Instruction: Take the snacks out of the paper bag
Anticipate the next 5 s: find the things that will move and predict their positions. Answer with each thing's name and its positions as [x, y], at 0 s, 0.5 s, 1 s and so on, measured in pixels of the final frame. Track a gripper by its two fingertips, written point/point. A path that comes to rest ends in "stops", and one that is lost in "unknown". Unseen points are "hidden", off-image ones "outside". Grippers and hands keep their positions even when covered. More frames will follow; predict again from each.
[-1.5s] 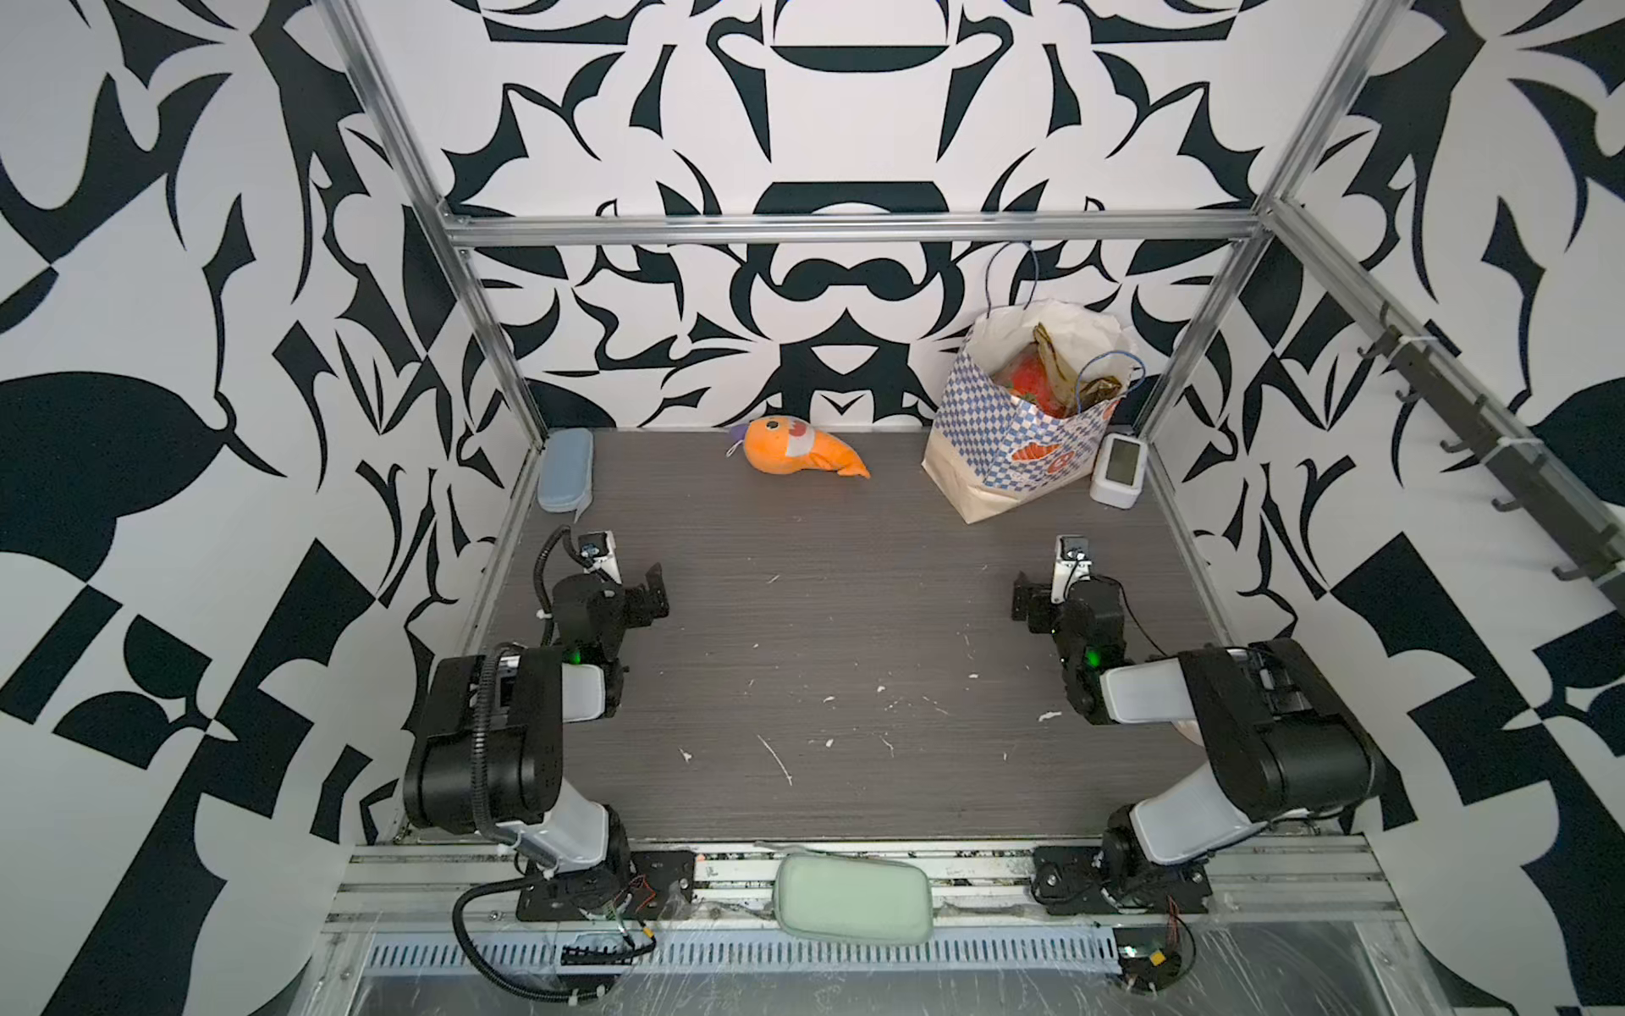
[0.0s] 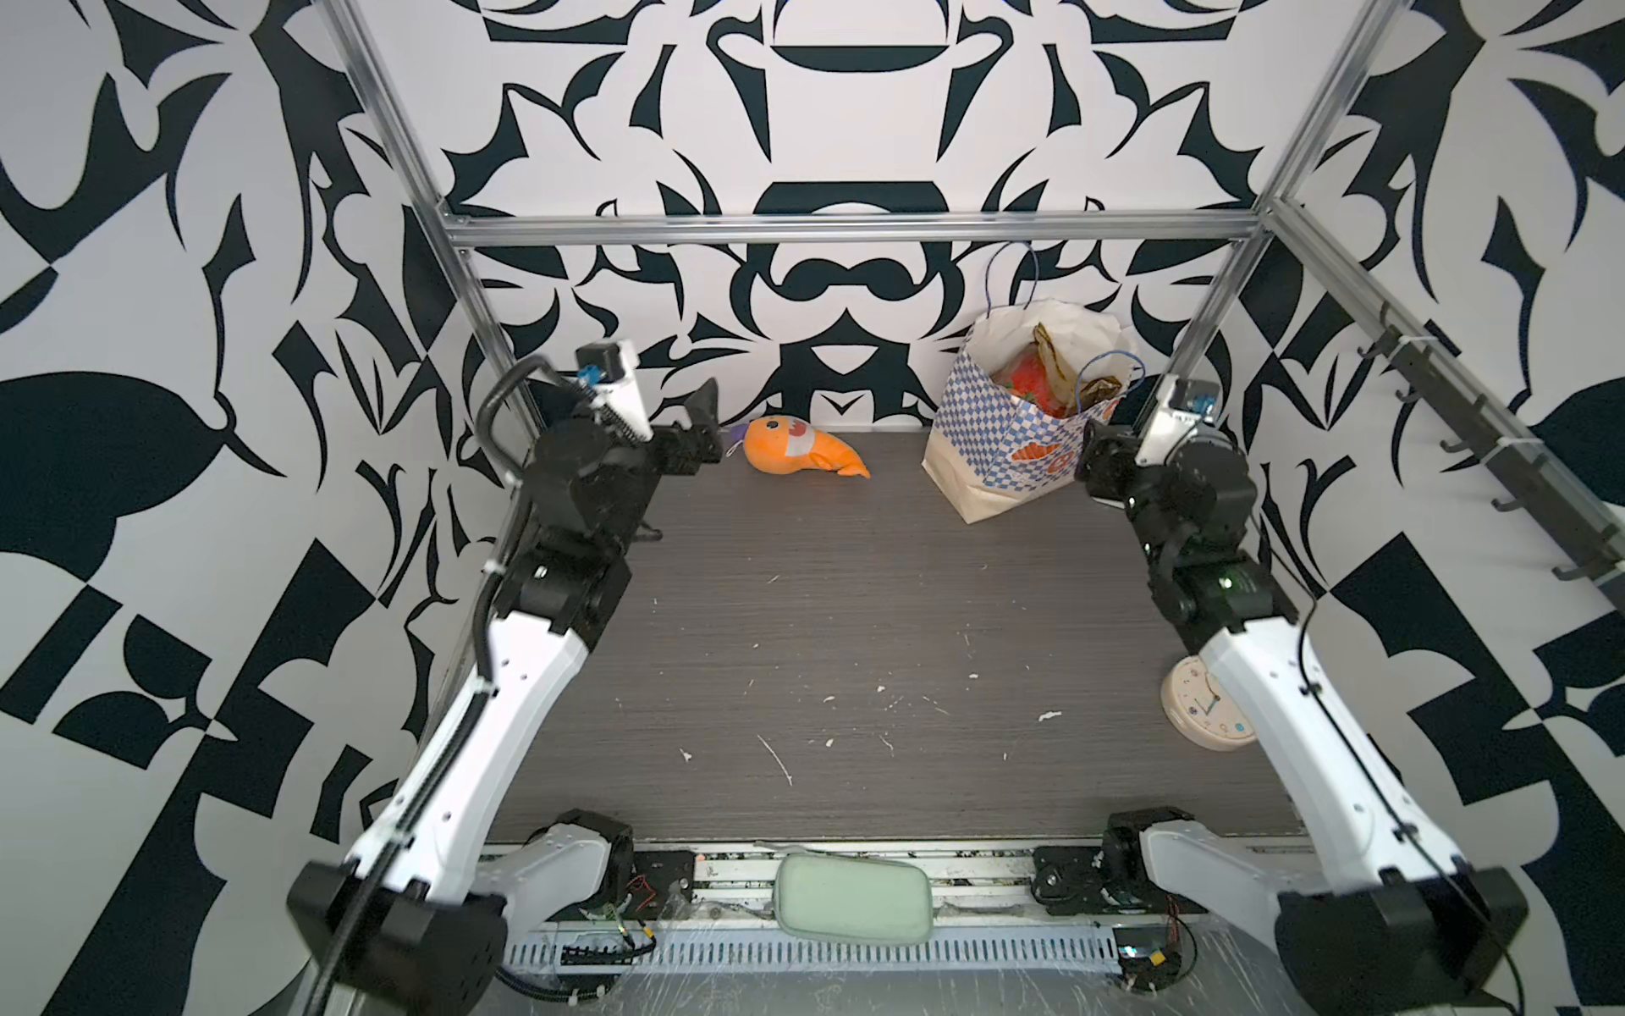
left gripper: [714, 384]/[719, 450] [790, 390]/[789, 442] [866, 396]/[860, 435] [893, 400]/[885, 434] [886, 401]/[878, 437] [882, 408]/[874, 443] [879, 411]/[871, 447] [878, 411]/[871, 447] [878, 411]/[871, 447] [877, 417]/[869, 452] [875, 425]/[866, 461]
right gripper: [1087, 427]/[1079, 480] [1041, 403]/[1038, 450] [996, 380]/[997, 421] [978, 374]/[981, 413] [978, 378]/[983, 419] [967, 383]/[972, 423] [961, 388]/[966, 428] [960, 384]/[965, 426] [960, 378]/[965, 422] [972, 368]/[979, 411] [971, 392]/[982, 431]

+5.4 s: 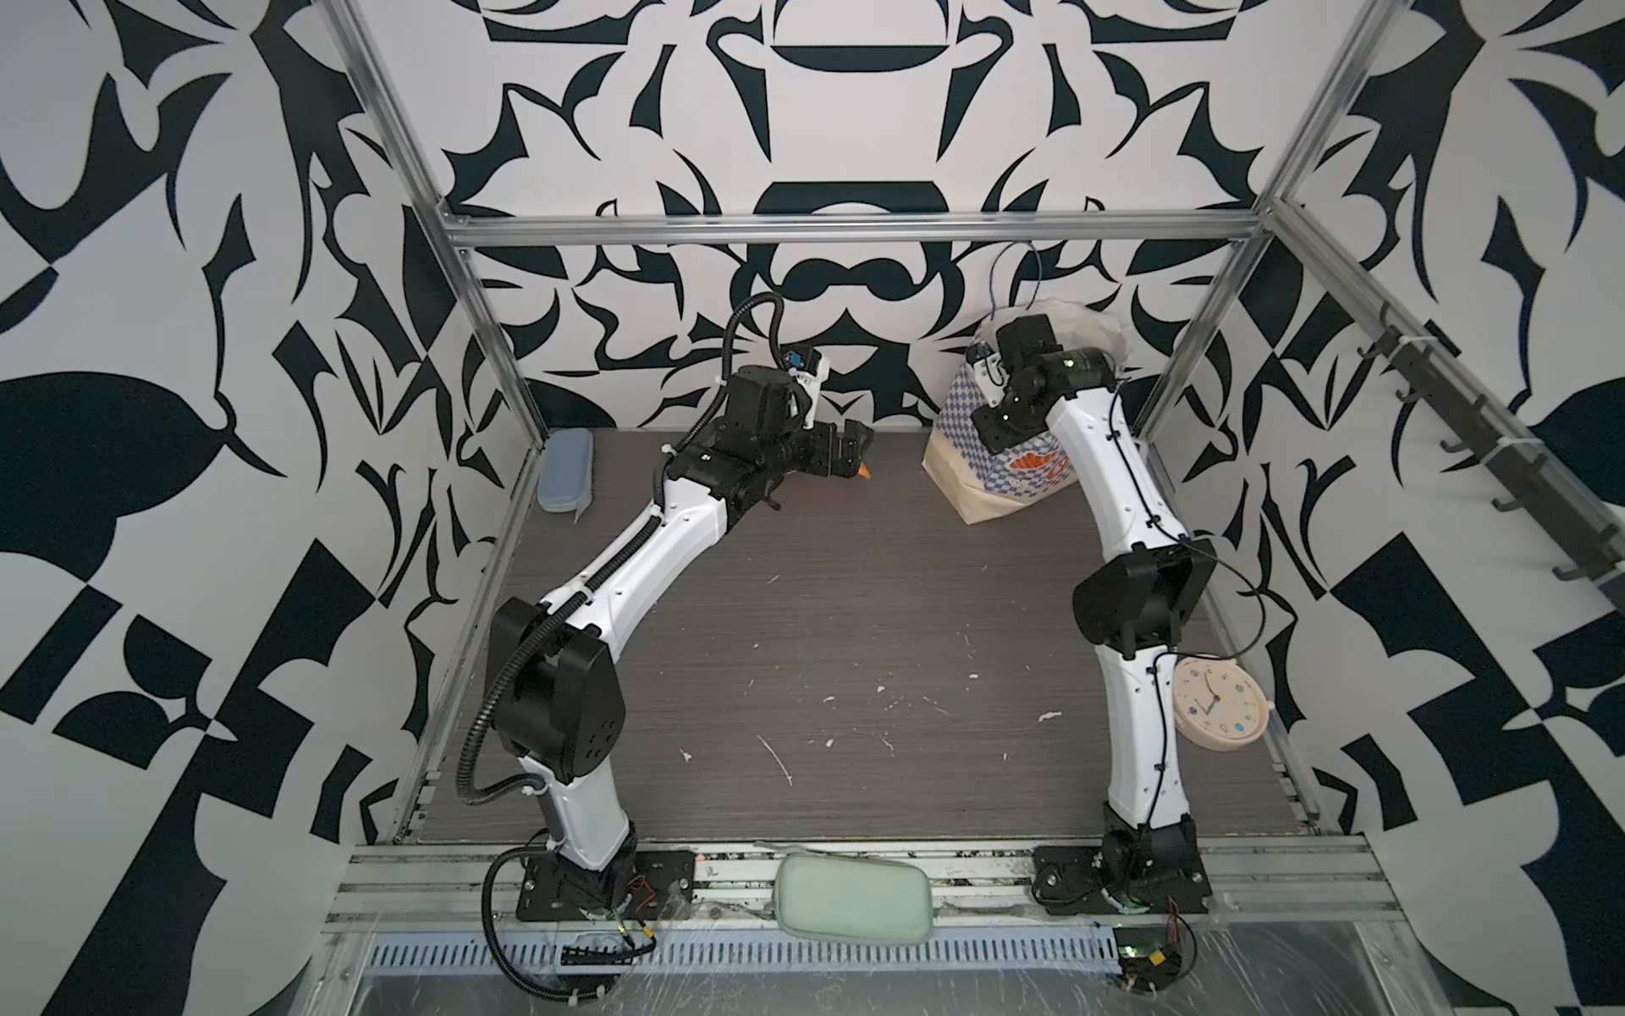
checkered paper bag: [1026, 414] [1024, 417] [1017, 425] [998, 442] [953, 475] [905, 510] [874, 532] [869, 533] [868, 533] [864, 533] [833, 537]
red and gold snack pouch: hidden hidden hidden hidden hidden hidden [868, 516] [862, 522] [861, 523] [861, 523] [830, 527]
left gripper: [873, 429]/[863, 467] [870, 426]/[860, 466] [866, 424]/[856, 465] [859, 424]/[849, 467] [815, 436]/[806, 477] [764, 449]/[758, 489] [733, 457]/[729, 497] [732, 457]/[731, 500] [733, 467]/[737, 513] [738, 509]/[745, 550] [720, 518]/[728, 557]
right gripper: [970, 419]/[983, 450] [965, 422]/[978, 450] [950, 430]/[963, 455] [914, 447]/[929, 473] [850, 483]/[869, 512] [782, 523]/[805, 554] [800, 505]/[827, 547] [948, 402]/[976, 466] [1030, 470]/[1030, 504] [981, 523]/[979, 551] [929, 543]/[933, 571]

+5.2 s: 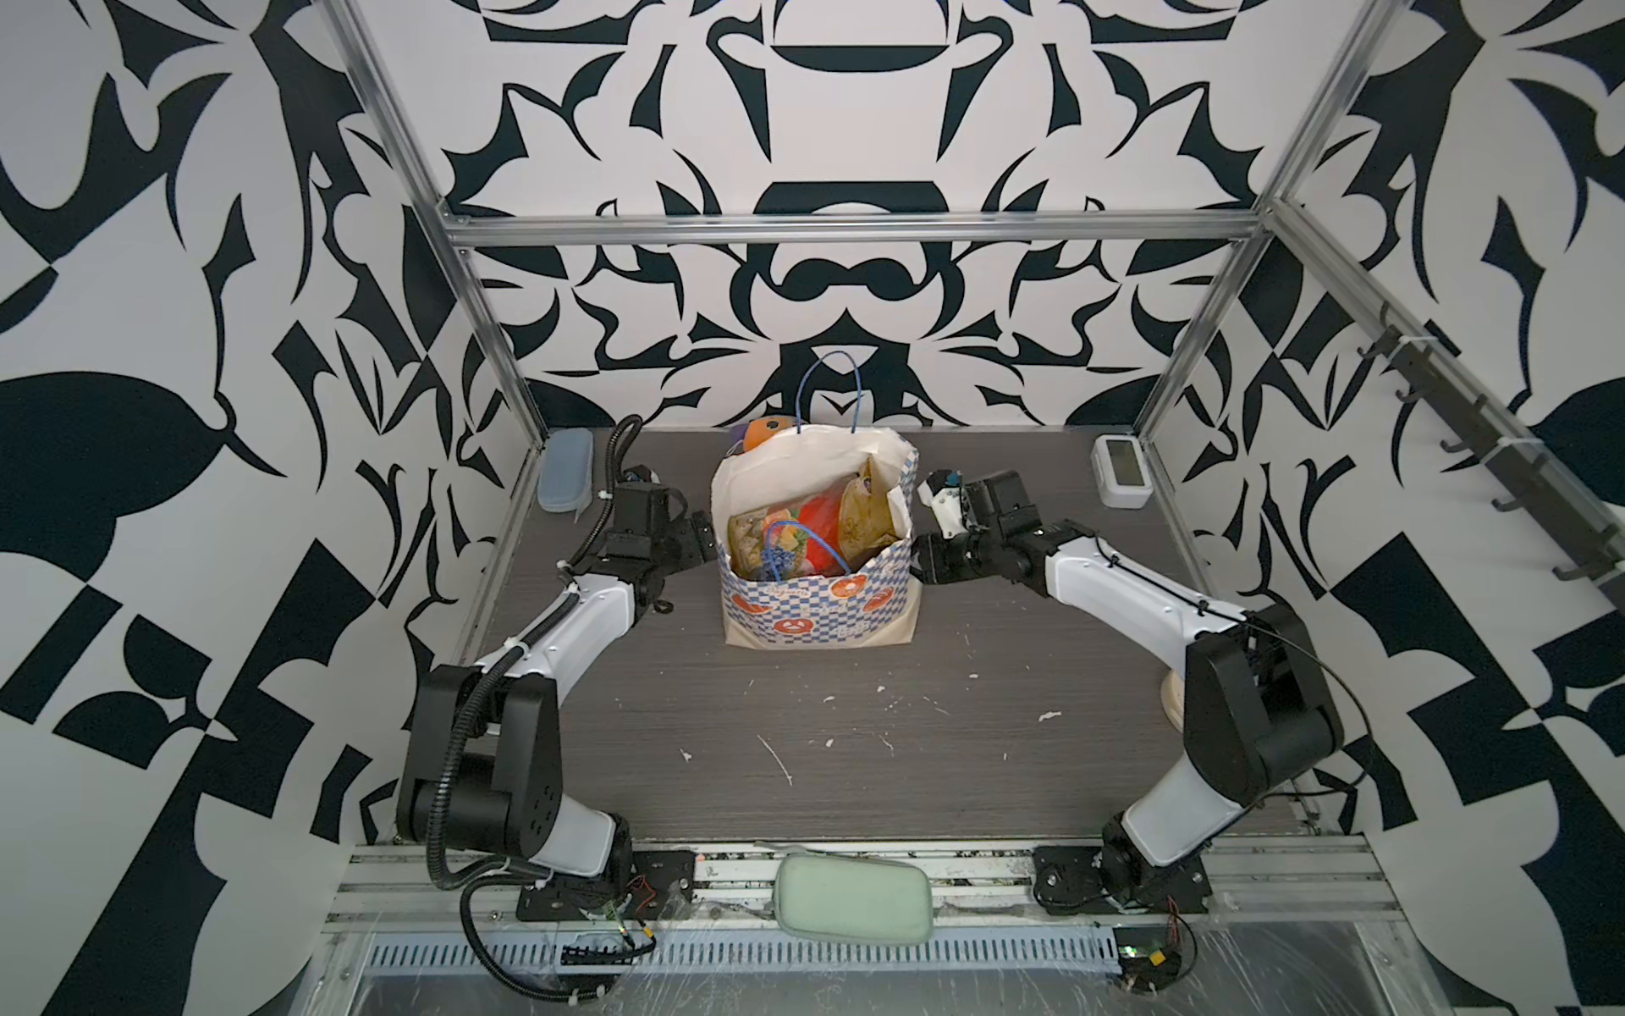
red and gold snack pouch: [815, 528] [800, 531] [800, 531] [800, 536] [800, 537] [799, 538] [791, 537] [783, 531] [784, 524] [787, 517] [803, 479]
left gripper: [711, 518]/[719, 556] [701, 508]/[706, 546] [703, 513]/[706, 551] [706, 502]/[706, 541] [728, 465]/[725, 508] [751, 446]/[747, 489] stops
right gripper: [911, 549]/[917, 577] [911, 513]/[922, 544] [843, 439]/[856, 480] [811, 456]/[818, 501] [821, 458]/[824, 496] [817, 470]/[821, 499] [800, 469]/[808, 491] [778, 463]/[788, 478] [773, 456]/[783, 471] [774, 444]/[782, 459] [791, 406]/[797, 421]

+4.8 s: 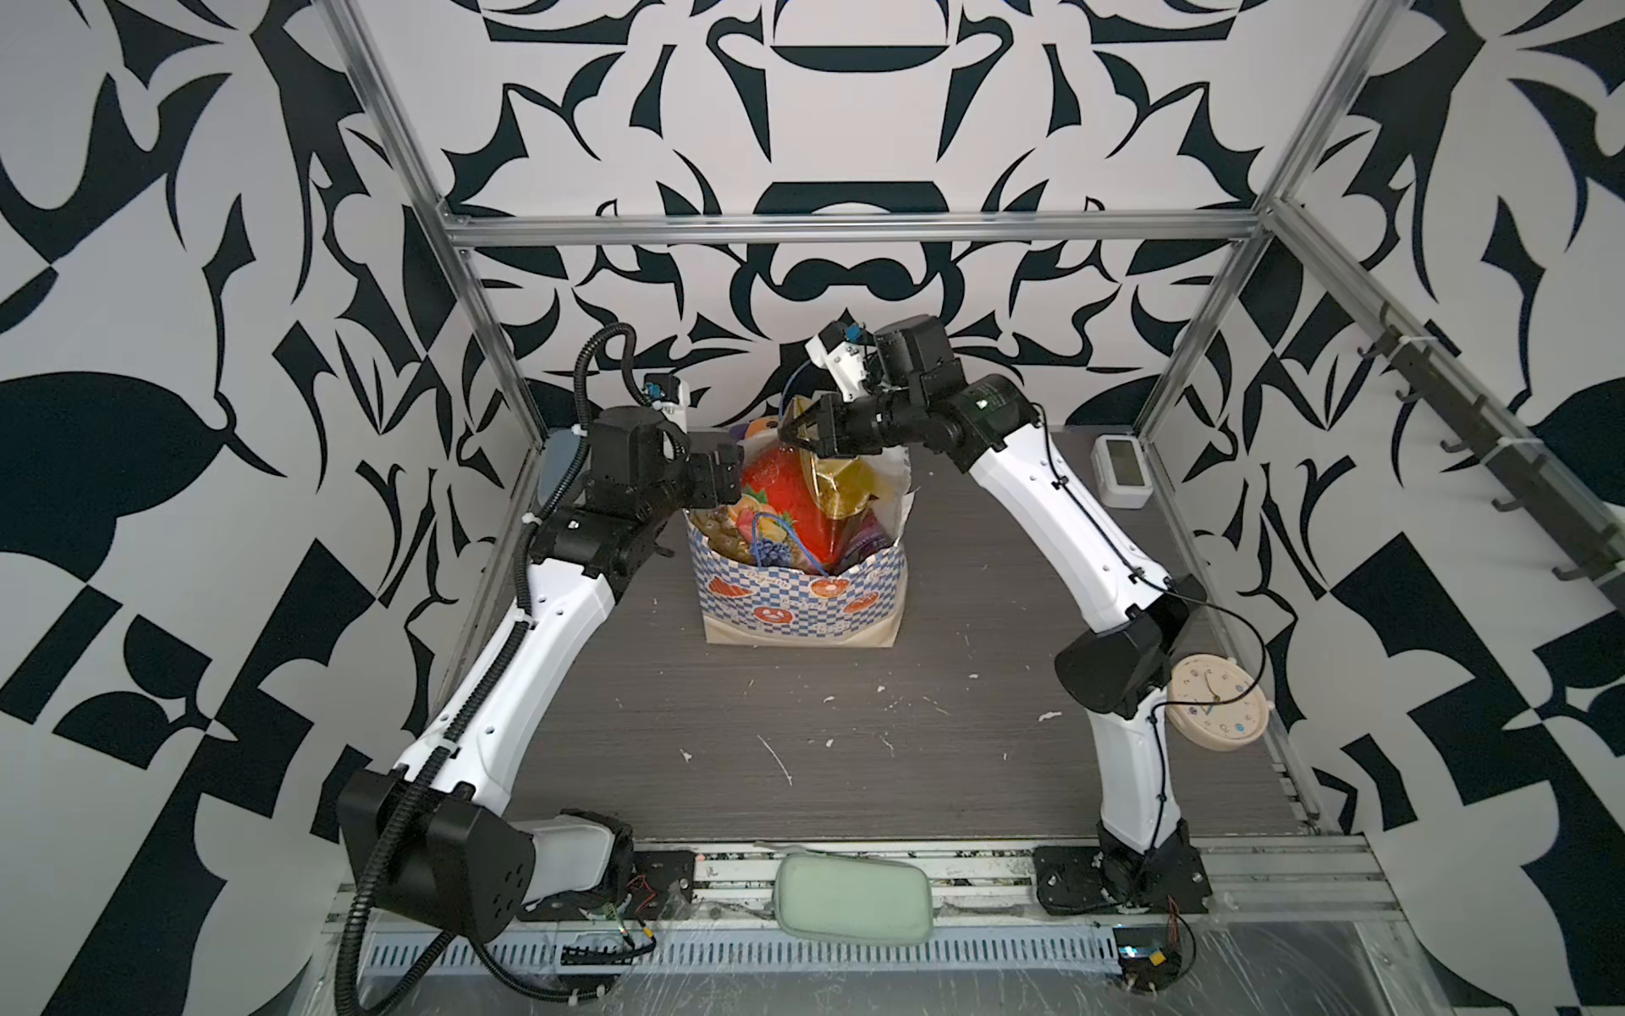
red and gold snack pouch: [795, 500] [816, 447] [831, 419] [883, 392] [972, 376] [1006, 462] [1014, 517] [990, 521] [988, 521] [988, 517] [997, 506]
right gripper: [780, 427]/[787, 442] [808, 375]/[812, 389] [829, 343]/[832, 356] [894, 300]/[895, 314] [995, 267]/[995, 282] [1024, 376]/[1022, 393] [1031, 434]/[1027, 460] [1025, 427]/[1015, 458] [1024, 505]/[1013, 529] [1005, 556]/[998, 579] [1021, 560]/[1016, 583]

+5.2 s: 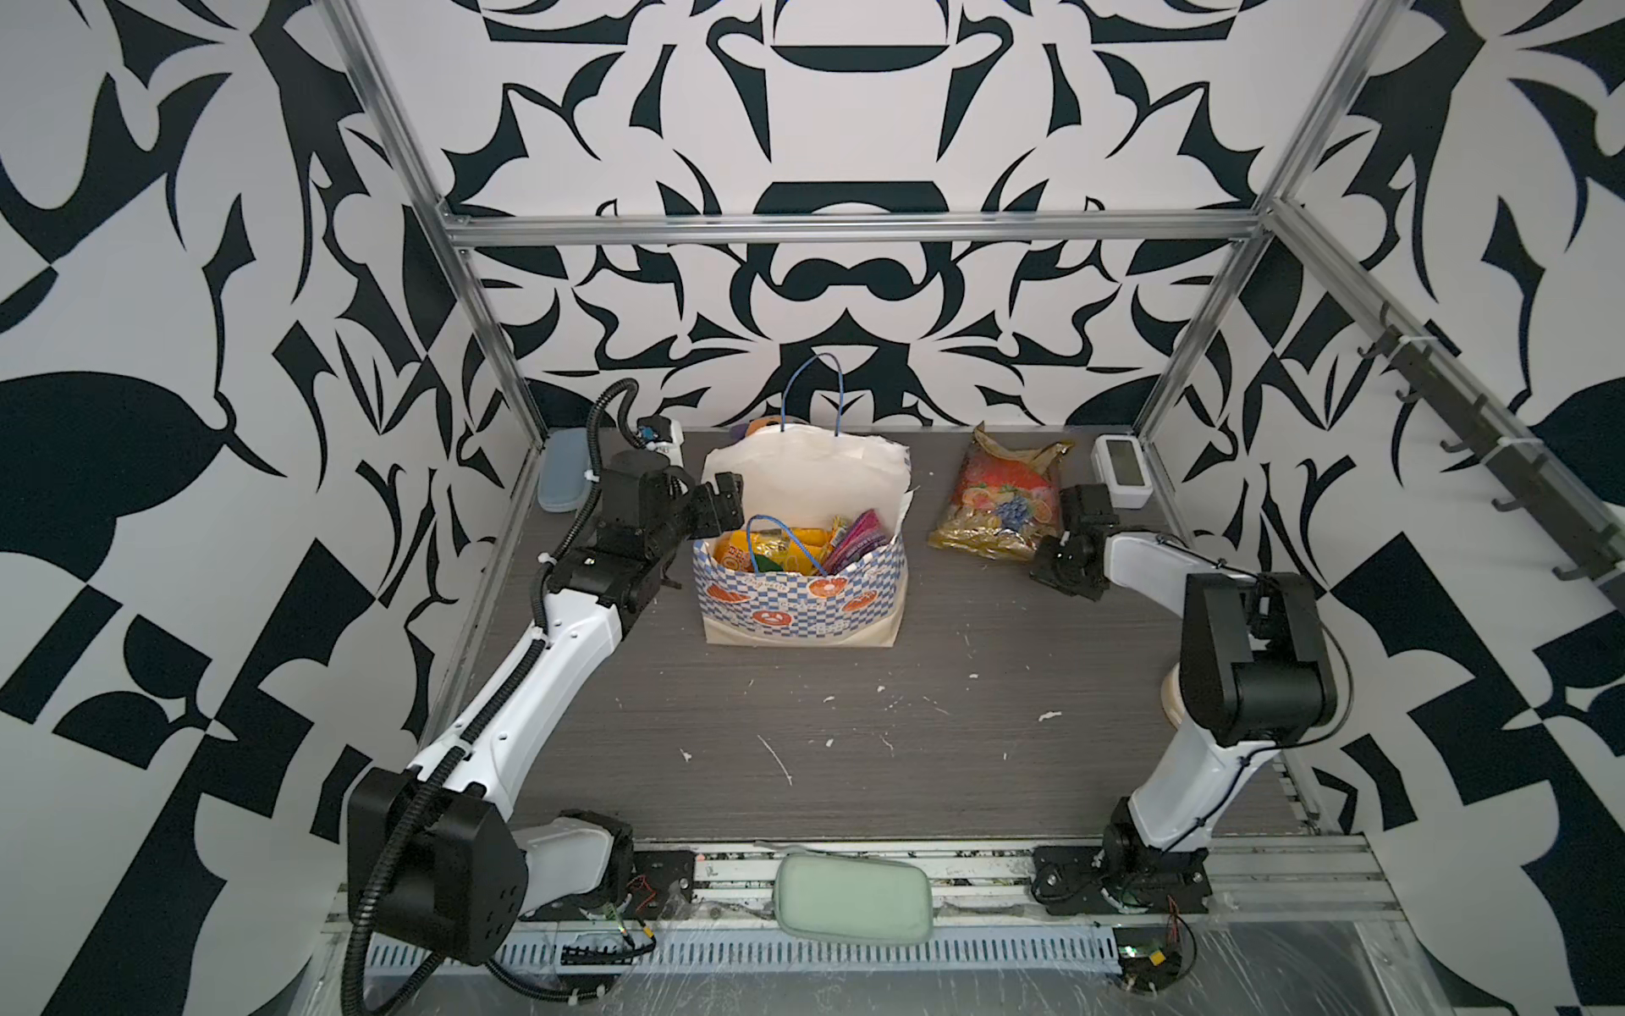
left gripper: [741, 475]/[741, 523] [741, 475]/[741, 523] [737, 477]/[737, 521] [730, 482]/[730, 523] [725, 490]/[725, 524] [721, 501]/[721, 531] [723, 529]/[723, 556] [732, 565]/[731, 590] [739, 575]/[735, 601] [741, 574]/[736, 599] [732, 534]/[729, 559]
right gripper: [1039, 551]/[1033, 574] [1072, 505]/[1066, 533] [961, 486]/[959, 519] [938, 486]/[936, 517] [936, 466]/[937, 501] [886, 424]/[898, 465] [837, 548]/[855, 583] [821, 616]/[840, 643] [854, 541]/[863, 582] [877, 467]/[878, 521] [869, 459]/[872, 501]

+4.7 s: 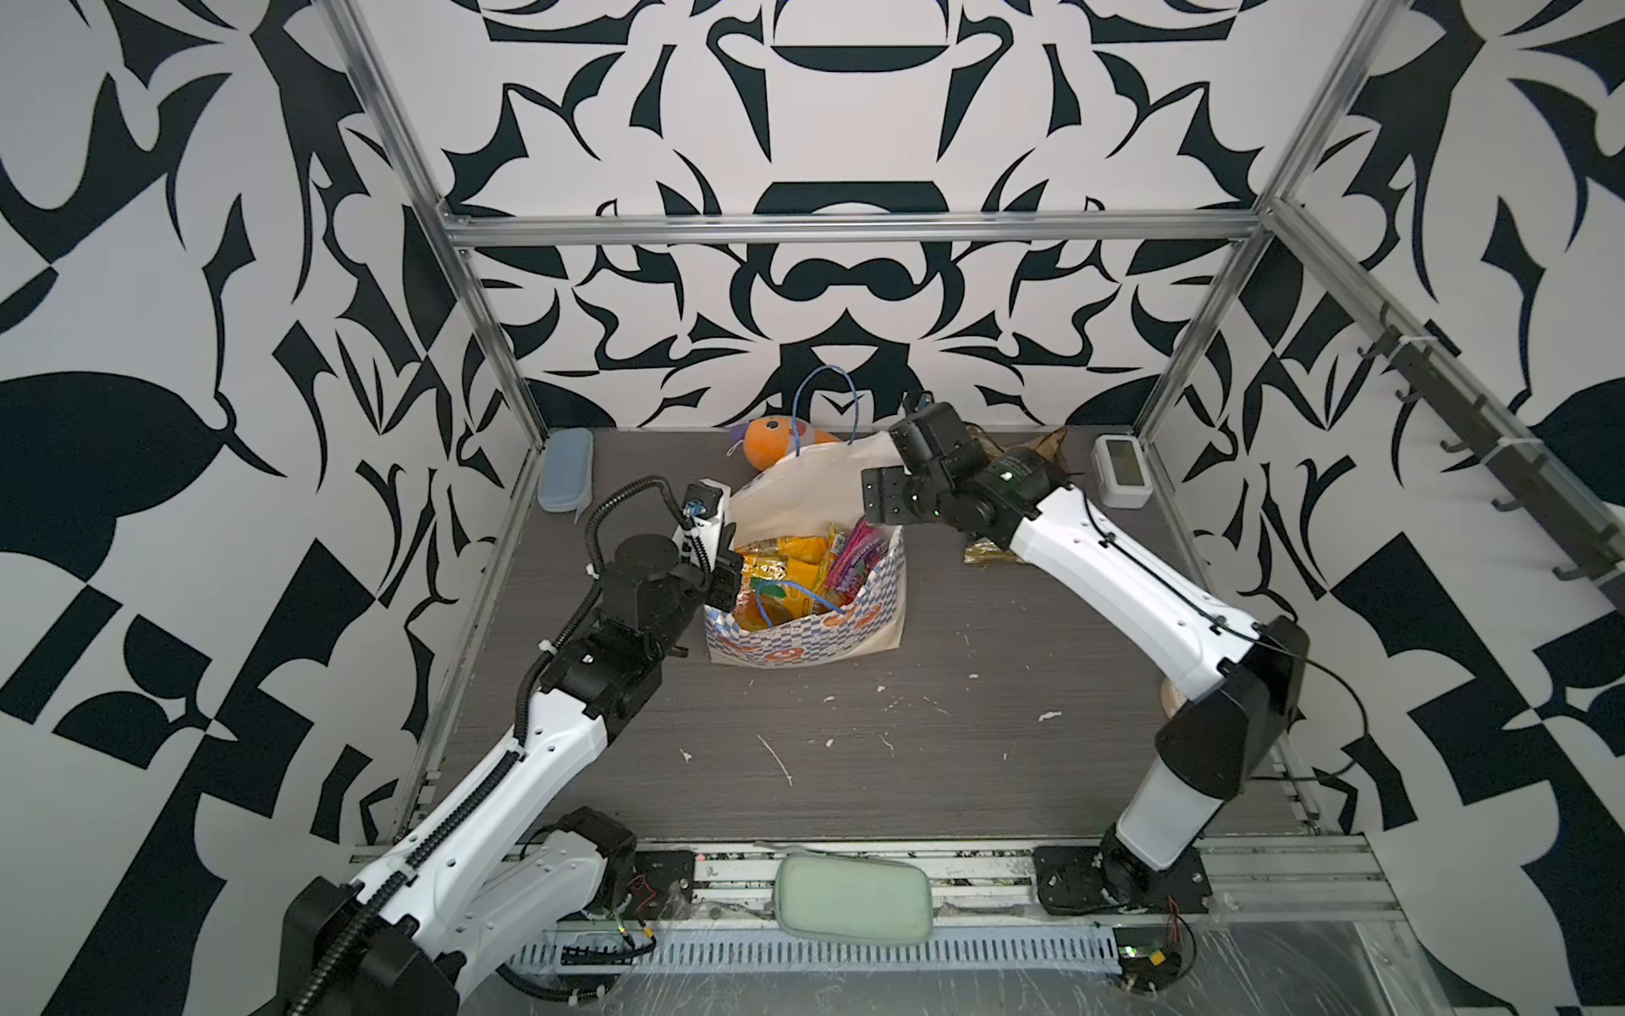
checkered paper bag: [810, 554] [802, 533] [772, 495] [759, 488] [792, 521] [795, 526] [805, 530] [825, 543] stops
yellow snack packet: [785, 579] [777, 556] [747, 518] [739, 516] [764, 544] [769, 549] [775, 550] [794, 559] stops
purple snack packet: [856, 559] [853, 544] [820, 503] [802, 500] [828, 516] [831, 527] hidden [876, 549] [874, 559] [866, 564] [861, 556]
left gripper: [741, 569]/[736, 594] [726, 511]/[724, 536] [698, 452]/[698, 478] [703, 511]/[701, 533] [736, 561]/[731, 584] [741, 565]/[736, 588] [745, 572]/[740, 595] [763, 600]/[755, 621] stops
right gripper: [863, 472]/[866, 521] [873, 450]/[876, 488] [835, 414]/[835, 444] [810, 406]/[818, 429] [818, 399]/[828, 422] [799, 470]/[813, 496] [807, 526]/[823, 555] [845, 535]/[856, 569] [846, 522]/[857, 555] [835, 514]/[849, 545] [833, 507]/[848, 537]

